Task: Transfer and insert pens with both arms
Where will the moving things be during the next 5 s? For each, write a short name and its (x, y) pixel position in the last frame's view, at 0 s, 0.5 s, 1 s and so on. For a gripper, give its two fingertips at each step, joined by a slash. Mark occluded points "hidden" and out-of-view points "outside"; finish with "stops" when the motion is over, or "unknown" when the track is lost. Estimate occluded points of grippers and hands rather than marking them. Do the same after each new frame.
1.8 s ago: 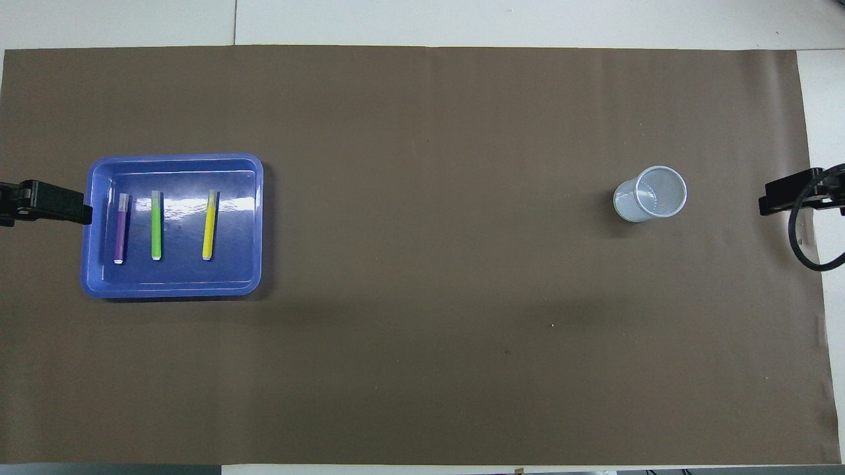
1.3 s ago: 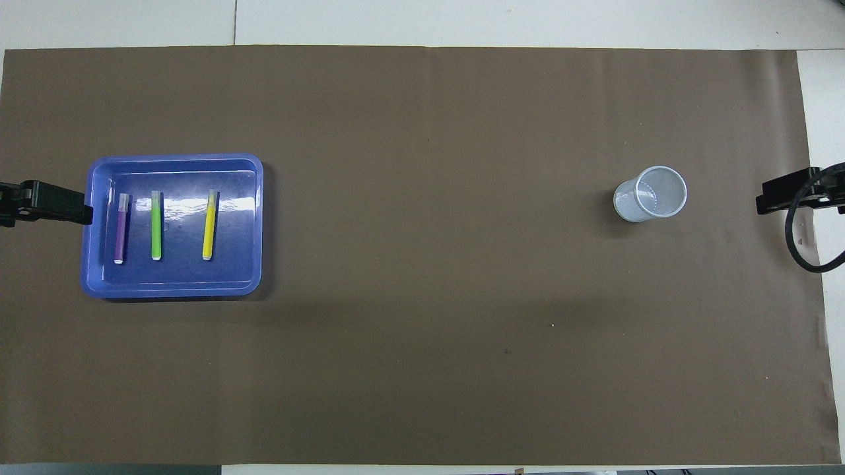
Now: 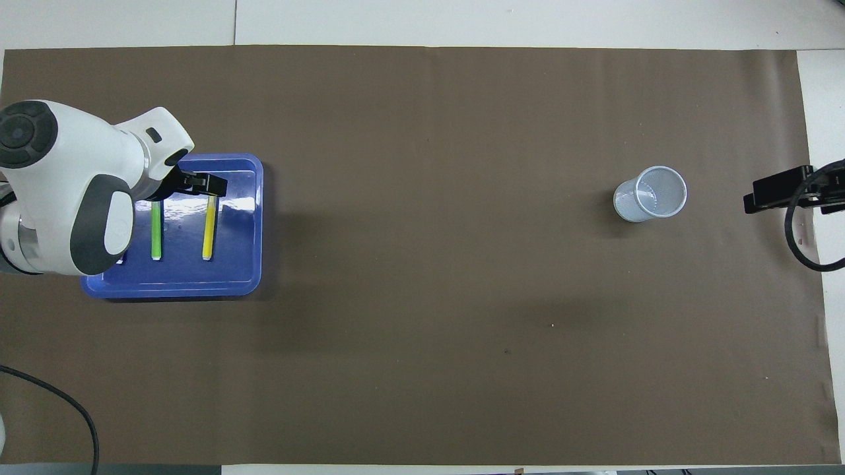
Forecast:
yellow pen: (210, 226) (210, 226) (204, 226) (195, 226) (184, 225) (234, 221) (335, 218) (394, 221) (431, 229) (463, 236) (463, 235)
robot's left gripper: (217, 188)/(167, 183) (227, 199)/(183, 193) (218, 204)/(195, 201) (208, 204)/(200, 203) (176, 197)/(166, 198) (227, 195)/(219, 201) (316, 200)/(313, 210) (389, 212)/(388, 223) (432, 223)/(431, 235) stops
robot's right gripper: (823, 205)/(751, 204) (779, 209)/(712, 210) (710, 225)/(659, 221) (684, 239)/(641, 230) (667, 250)/(629, 234) (646, 256)/(613, 236) (609, 248)/(579, 226) (544, 253)/(518, 233) (515, 251)/(489, 229) (497, 249)/(475, 230) (488, 242)/(478, 233)

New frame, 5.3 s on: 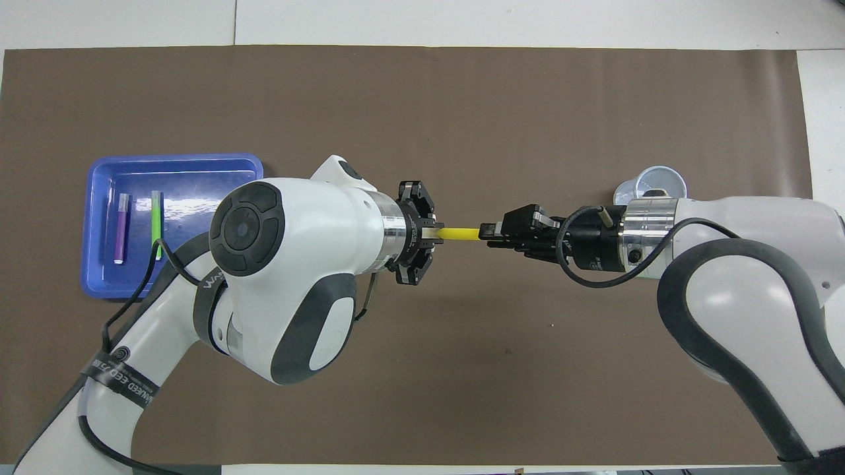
yellow pen: (463, 234) (463, 232) (466, 226) (580, 222) (691, 213) (682, 208) (662, 200) hidden hidden hidden hidden
green pen: (156, 226) (156, 226) (156, 226) hidden hidden (156, 226) (156, 226) (156, 226) (156, 227) (169, 222) (245, 221)
robot's left gripper: (436, 225)/(436, 236) (437, 224)/(436, 236) (434, 211)/(428, 250) (364, 177)/(334, 224) (260, 202)/(214, 218) (178, 214)/(128, 216) (169, 210)/(121, 210) (176, 213)/(140, 213) (162, 213)/(153, 213) (161, 204)/(152, 207) (242, 206)/(235, 213)
robot's right gripper: (488, 239)/(480, 232) (487, 236)/(481, 232) (494, 230)/(488, 225) (601, 221)/(592, 221) (720, 202)/(709, 208) (708, 196)/(697, 201) (695, 203)/(683, 209) (705, 193)/(671, 209) (639, 200)/(607, 209) (587, 205)/(560, 196) (541, 207)/(517, 181)

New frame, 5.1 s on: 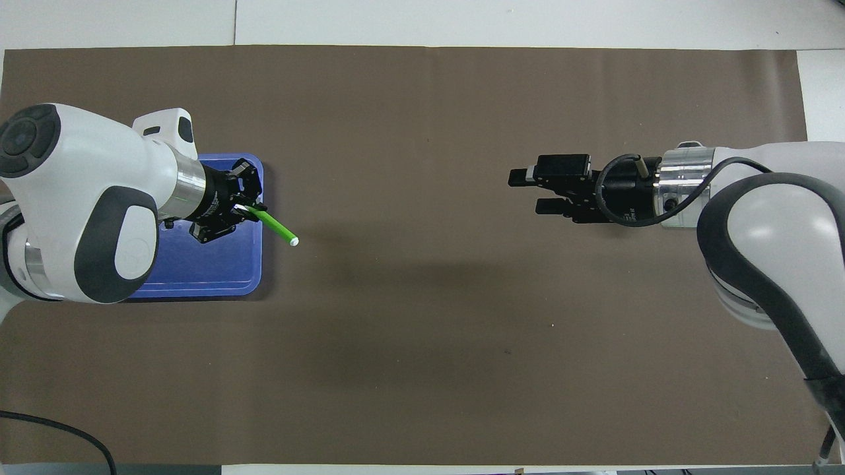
green pen: (265, 220) (355, 205) (397, 199) (412, 203) (417, 206) (418, 204) (418, 201) (503, 200) (601, 199) (675, 184) (675, 184)
robot's left gripper: (262, 205)/(257, 213) (342, 193)/(341, 203) (386, 191)/(386, 201) (391, 193)/(392, 204) (398, 197)/(398, 207) (397, 194)/(397, 205) (399, 192)/(399, 211) (382, 176)/(367, 230) (284, 182)/(245, 211) (174, 205)/(125, 204) (147, 218)/(104, 210)
robot's right gripper: (534, 205)/(509, 179) (474, 212)/(448, 186) (452, 229)/(424, 206) (445, 221)/(426, 201) (443, 213)/(429, 198) (443, 208)/(436, 201) (442, 206)/(436, 200) (482, 196)/(476, 191) (624, 188)/(614, 189) (704, 172)/(694, 178) (694, 171)/(685, 177)

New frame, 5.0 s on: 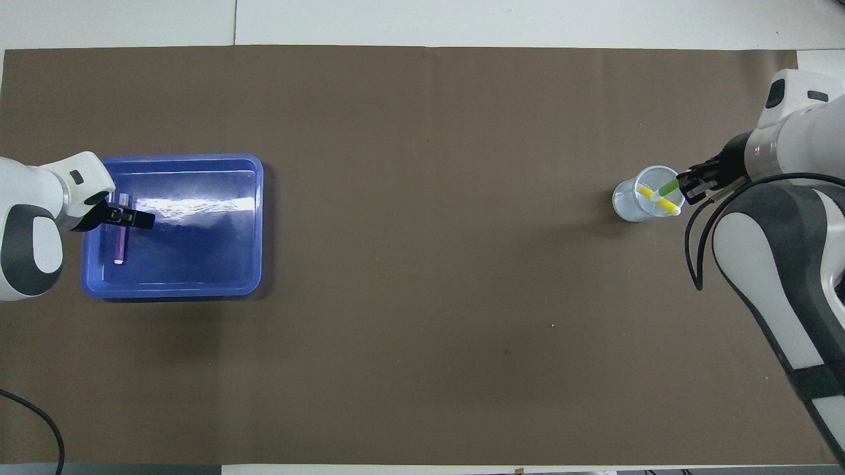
green pen: (673, 185) (653, 197) (651, 187) (654, 186) hidden hidden hidden (654, 186) stops
purple pen: (121, 228) (121, 228) (129, 228) (136, 225) (195, 227) (275, 210) (346, 191) (385, 187) (396, 191) stops
robot's left gripper: (148, 219)/(106, 211) (141, 222)/(101, 218) (133, 222)/(125, 222) (133, 217)/(124, 218) (192, 214)/(184, 219) (277, 199)/(272, 208) (341, 178)/(340, 188) (371, 174)/(370, 185) (384, 180)/(383, 191) stops
robot's right gripper: (692, 173)/(683, 179) (691, 176)/(672, 189) (696, 167)/(662, 188) (617, 169)/(587, 174) (549, 171)/(518, 157) (507, 178)/(482, 155) (442, 200)/(416, 175) (428, 209)/(404, 186) (427, 205)/(408, 187) (425, 200)/(413, 188) (424, 197)/(417, 190)

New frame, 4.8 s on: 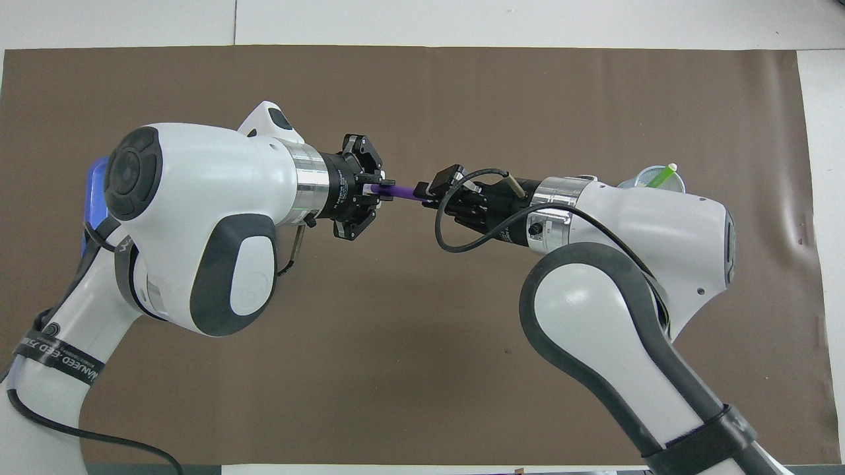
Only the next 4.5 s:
purple pen: (400, 193) (401, 193) (454, 191) (606, 182) (685, 179) (670, 185) (654, 191) (643, 195) stops
robot's left gripper: (387, 182)/(386, 192) (389, 180)/(387, 196) (365, 160)/(348, 215) (261, 163)/(226, 200) (180, 176)/(129, 191) (109, 178)/(43, 187) (76, 217)/(2, 221) (87, 232)/(13, 234) (84, 232)/(10, 234) (79, 234)/(4, 236)
robot's right gripper: (425, 198)/(418, 190) (424, 196)/(418, 189) (481, 190)/(473, 185) (657, 182)/(647, 186) (713, 157)/(702, 164) (688, 181)/(679, 188) (717, 166)/(678, 193) (807, 167)/(741, 199) outside/(775, 216) outside/(770, 217)

